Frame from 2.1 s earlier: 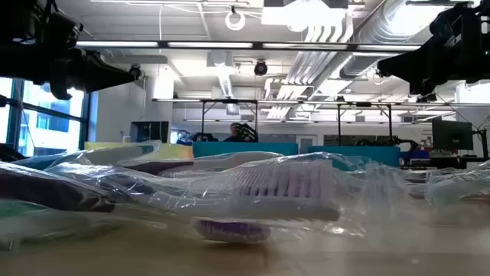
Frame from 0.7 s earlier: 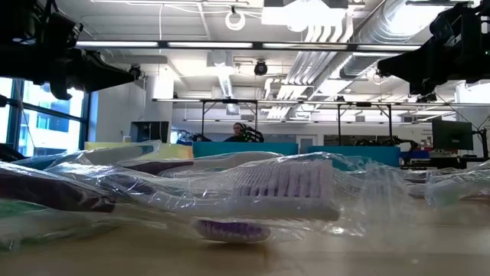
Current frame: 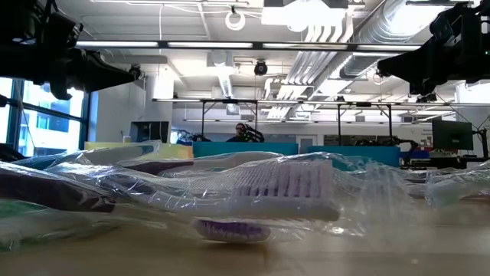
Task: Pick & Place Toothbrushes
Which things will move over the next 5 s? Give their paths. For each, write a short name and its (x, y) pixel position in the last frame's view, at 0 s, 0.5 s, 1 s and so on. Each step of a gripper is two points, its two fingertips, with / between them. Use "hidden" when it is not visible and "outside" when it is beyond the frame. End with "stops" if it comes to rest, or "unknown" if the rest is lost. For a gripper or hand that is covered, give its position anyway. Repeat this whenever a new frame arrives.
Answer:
robot's left gripper: (134, 85)/(134, 85) (134, 85)/(134, 85) (134, 85)/(134, 85) (134, 85)/(134, 85) (134, 82)/(134, 82) (134, 80)/(134, 80) (134, 81)/(134, 81) (134, 80)/(134, 80) (132, 62)/(132, 62) (144, 63)/(144, 63) (168, 15)/(168, 15)
robot's right gripper: (378, 67)/(378, 67) (378, 67)/(378, 67) (378, 67)/(378, 67) (378, 67)/(378, 67) (378, 67)/(378, 67) (378, 67)/(378, 67) (378, 67)/(378, 67) (378, 67)/(378, 67) (381, 56)/(380, 56) (367, 59)/(367, 59) (362, 16)/(362, 16)

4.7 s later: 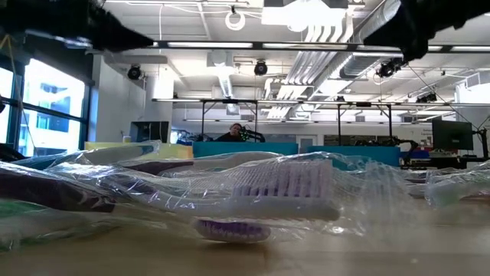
robot's left gripper: (155, 41)/(155, 41) (169, 11)/(169, 11) (166, 14)/(166, 14) (166, 13)/(166, 13) (166, 13)/(166, 13) (164, 20)/(164, 20) (164, 20)/(164, 20) (164, 20)/(164, 20) (164, 20)/(164, 20) (162, 27)/(162, 27) (161, 28)/(161, 28)
robot's right gripper: (364, 40)/(364, 41) (351, 17)/(351, 17) (331, 22)/(331, 22) (324, 3)/(324, 3) (325, 10)/(325, 11) (333, 32)/(333, 33) (320, 36)/(320, 36) (355, 32)/(355, 32) (369, 58)/(368, 62) (370, 97)/(366, 104) (370, 140)/(364, 142)

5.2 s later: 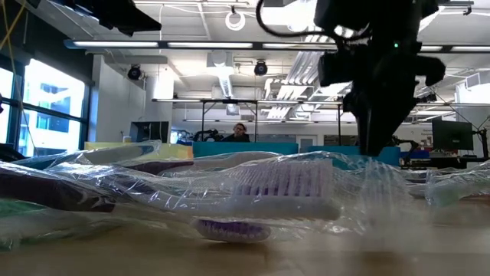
wrapped purple toothbrush: (420, 185) (420, 185) (420, 185) (421, 184) (407, 155) (393, 126) (369, 88) (343, 50) (324, 37) (324, 38) (318, 42)
robot's left gripper: (161, 28)/(161, 28) (159, 31)/(159, 31) (159, 31)/(159, 31) (159, 31)/(159, 31) (158, 33)/(158, 33) (159, 33)/(159, 33) (159, 32)/(159, 32) (160, 30)/(160, 30) (166, 25)/(166, 25) (174, 14)/(174, 14) (181, 27)/(181, 27)
robot's right gripper: (369, 157)/(364, 157) (378, 178)/(373, 180) (383, 185)/(379, 186) (384, 186)/(383, 186) (387, 181)/(386, 181) (362, 141)/(362, 142) (335, 81)/(336, 82) (312, 35)/(312, 36) (304, 20)/(304, 21) (305, 21)/(305, 22) (302, 26)/(303, 27)

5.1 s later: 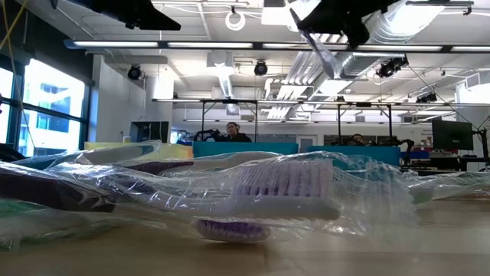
wrapped purple toothbrush: (315, 44) (294, 50) (302, 74) (322, 106) (332, 130) (332, 148) hidden hidden hidden hidden hidden
robot's right gripper: (297, 28)/(298, 29) (278, 33)/(278, 34) (293, 66)/(294, 66) (312, 100)/(313, 100) (318, 125)/(319, 125) (320, 141)/(321, 141) (327, 146)/(330, 146) (324, 141)/(330, 142) (306, 85)/(308, 87) (297, 54)/(297, 55) (291, 36)/(291, 36)

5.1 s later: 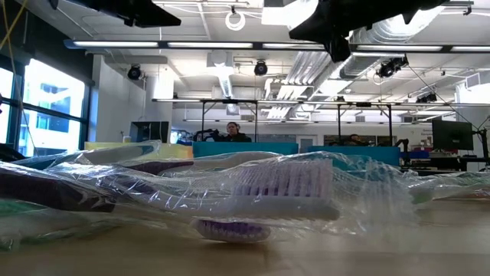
robot's right gripper: (290, 34)/(290, 34) (288, 17)/(288, 18) (288, 7)/(288, 8) outside outside (316, 20)/(316, 21) (348, 62)/(348, 62) (354, 65)/(354, 65) (395, 90)/(395, 90) (410, 126)/(410, 127) (409, 131)/(405, 133)

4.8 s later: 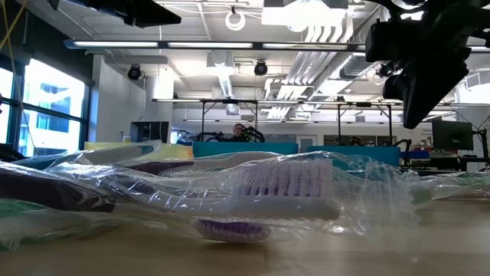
wrapped blue toothbrush: (387, 186) (387, 186) (387, 186) (387, 186) (387, 186) (387, 186) (381, 172) (361, 137) (323, 87) (289, 35) (282, 19)
robot's right gripper: (407, 127)/(407, 127) (412, 158)/(404, 160) (417, 193)/(407, 191) (418, 201)/(410, 198) (415, 201)/(415, 200) (417, 201)/(416, 201) (410, 179)/(410, 179) (394, 151)/(394, 151) (340, 96)/(340, 97) (296, 49)/(296, 49) (276, 23)/(276, 24)

